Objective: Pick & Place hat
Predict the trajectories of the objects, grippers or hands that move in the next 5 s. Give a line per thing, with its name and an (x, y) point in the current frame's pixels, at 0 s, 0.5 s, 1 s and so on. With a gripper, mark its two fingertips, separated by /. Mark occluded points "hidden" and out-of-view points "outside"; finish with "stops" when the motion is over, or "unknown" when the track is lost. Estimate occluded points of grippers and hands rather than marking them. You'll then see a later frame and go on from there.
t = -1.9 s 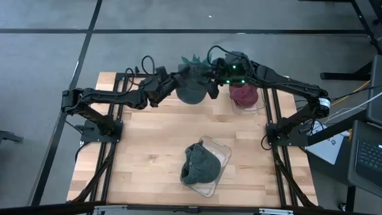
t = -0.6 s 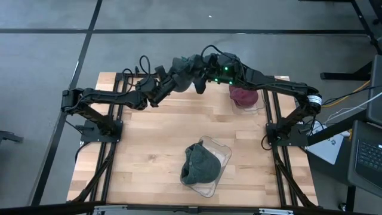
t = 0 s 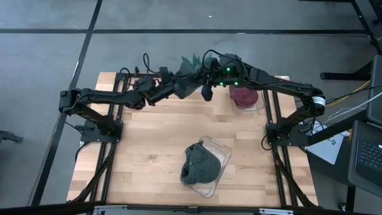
dark green cap: (187, 81) (192, 96) (201, 112) (208, 123) (209, 140) (206, 151) (202, 159) (202, 161) (203, 163) stops
robot's left gripper: (195, 74)/(195, 74) (182, 73)/(183, 75) (182, 79)/(183, 81) (183, 84)/(184, 87) (184, 99)/(183, 101) (183, 111)/(182, 113) (182, 115)/(182, 117) stops
robot's right gripper: (193, 78)/(193, 78) (200, 87)/(200, 87) (207, 101)/(207, 101) (216, 113)/(216, 113) (216, 132)/(216, 132) (211, 148)/(211, 148) (205, 154)/(205, 153) (214, 164)/(214, 164) (221, 168)/(220, 168) (219, 172)/(219, 172) (206, 165)/(206, 164)

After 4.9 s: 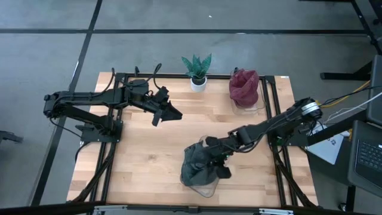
robot's left gripper: (182, 115)/(181, 118) (182, 115)/(182, 118) (182, 115)/(182, 118) (182, 115)/(182, 118) (182, 115)/(182, 118) (182, 115)/(182, 118) (182, 116)/(181, 120) (179, 122)/(176, 125) (181, 118)/(179, 121) stops
robot's right gripper: (207, 166)/(207, 166) (206, 166)/(205, 163) (211, 171)/(210, 166) (208, 173)/(207, 170) (196, 171)/(196, 170) (197, 167)/(197, 167) (199, 161)/(199, 161) (229, 140)/(229, 139) (251, 124)/(251, 124) (247, 127)/(247, 127) (242, 129)/(242, 129)

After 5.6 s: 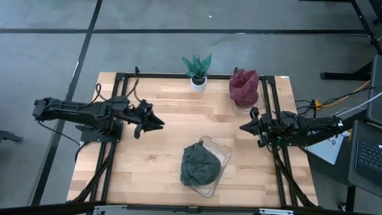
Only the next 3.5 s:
robot's left gripper: (165, 125)/(164, 128) (158, 124)/(156, 128) (153, 122)/(152, 126) (151, 125)/(150, 129) stops

